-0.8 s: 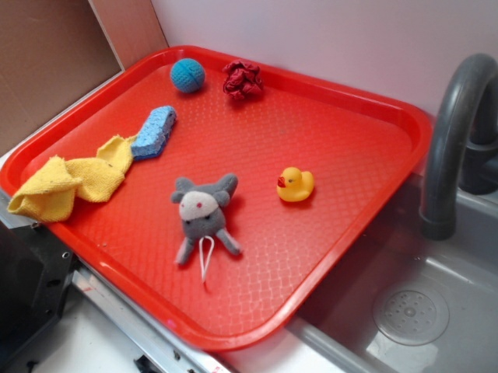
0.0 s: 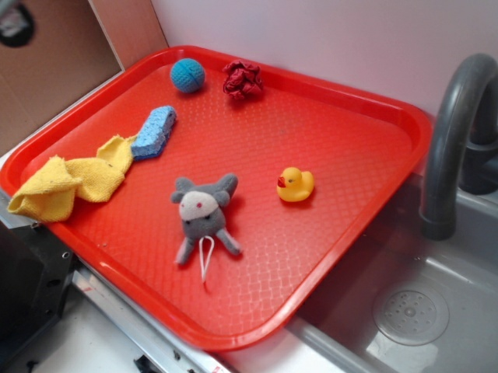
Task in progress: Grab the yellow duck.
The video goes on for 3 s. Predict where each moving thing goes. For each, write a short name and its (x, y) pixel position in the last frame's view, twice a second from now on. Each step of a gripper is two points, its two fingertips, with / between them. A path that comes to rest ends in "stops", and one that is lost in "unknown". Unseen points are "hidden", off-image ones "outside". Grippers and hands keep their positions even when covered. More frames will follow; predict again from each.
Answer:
yellow rubber duck: (296, 185) (296, 185) (296, 185) (296, 185) (290, 173) (284, 157) (277, 141)
robot's right gripper: (1, 17)/(32, 41) (153, 55)/(184, 90) (243, 104)/(279, 142) (270, 141)/(303, 181) (280, 172)/(309, 213) (279, 181)/(302, 210) (260, 143)/(284, 164)

